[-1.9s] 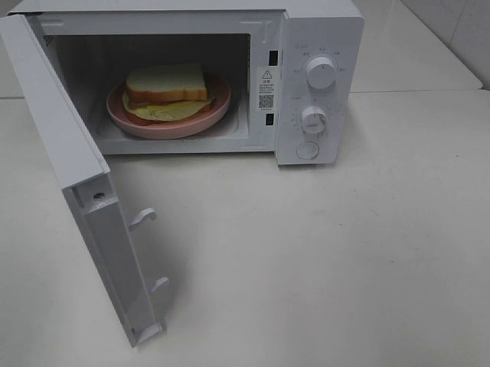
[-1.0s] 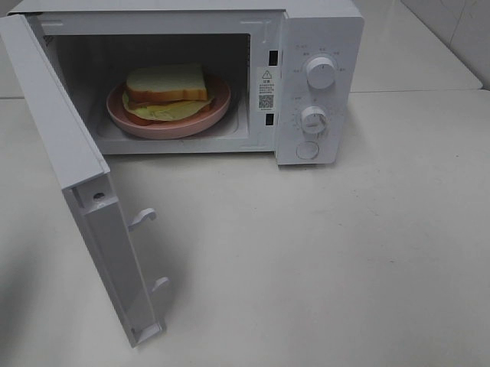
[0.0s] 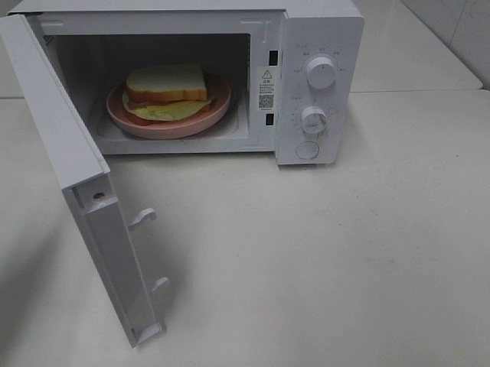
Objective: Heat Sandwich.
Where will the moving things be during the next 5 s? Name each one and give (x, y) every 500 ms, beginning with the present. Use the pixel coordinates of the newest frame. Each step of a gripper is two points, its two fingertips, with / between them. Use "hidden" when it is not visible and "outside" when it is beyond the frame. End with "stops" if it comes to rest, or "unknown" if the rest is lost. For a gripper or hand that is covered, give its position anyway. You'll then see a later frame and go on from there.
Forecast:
white microwave door: (77, 165) (87, 160) (106, 145) (127, 128) (149, 111) (155, 99) (155, 94) stops
left gripper: outside (43, 125)/(46, 135) (78, 114)/(82, 121) (121, 100)/(128, 104) (164, 85)/(173, 87) (188, 62)/(197, 63) (211, 63)/(220, 64) (217, 63)/(226, 64) (216, 68)/(226, 70) (218, 96)/(226, 98) (233, 164)/(234, 172)

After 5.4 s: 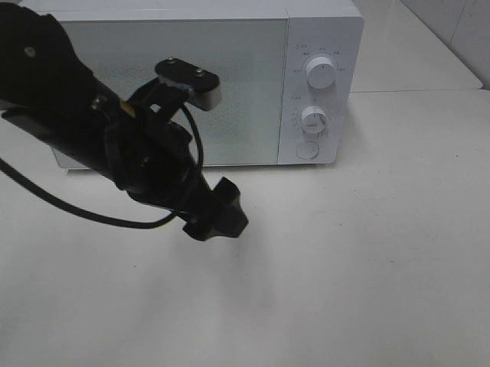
left gripper: (244, 219)/(240, 230) (120, 189)/(114, 200) (8, 192)/(2, 206) outside outside outside outside outside outside outside outside

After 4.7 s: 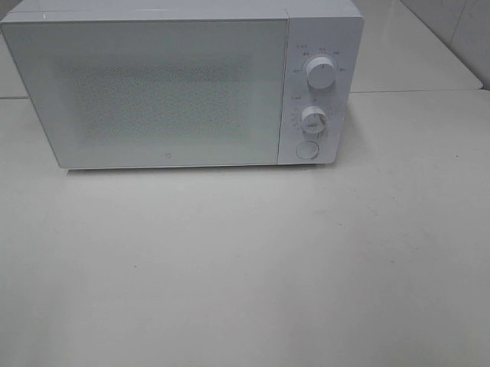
right gripper: outside outside outside outside outside (452, 73)/(457, 60) (415, 99)/(421, 89) (378, 120)/(387, 113) (342, 122)/(363, 117) (306, 124)/(339, 121) (294, 121)/(335, 120)

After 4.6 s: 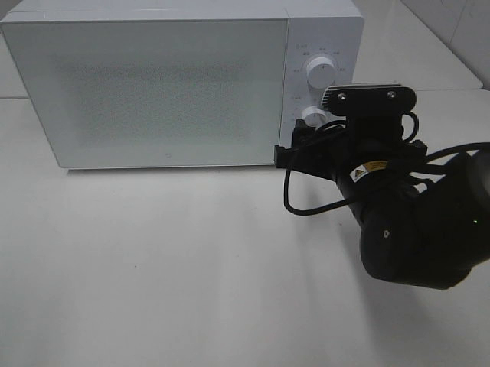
right gripper: (299, 124)/(334, 122) (293, 120)/(335, 120) (288, 117)/(337, 117) (292, 117)/(333, 118) (298, 118)/(328, 119) (302, 117)/(325, 120) (303, 115)/(324, 124) (306, 111)/(322, 128) (310, 109)/(318, 130) (315, 108)/(313, 131) (317, 108)/(311, 132)

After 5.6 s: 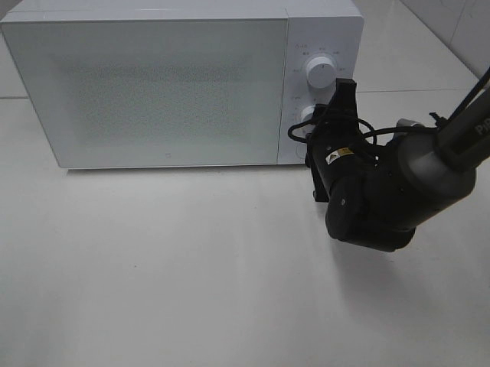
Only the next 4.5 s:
right gripper: (319, 108)/(310, 132) (317, 101)/(308, 141) (315, 94)/(306, 150) (317, 99)/(311, 157) (308, 122)/(313, 146) (296, 150)/(314, 130) (312, 202)/(320, 178) (342, 234)/(338, 216) outside outside

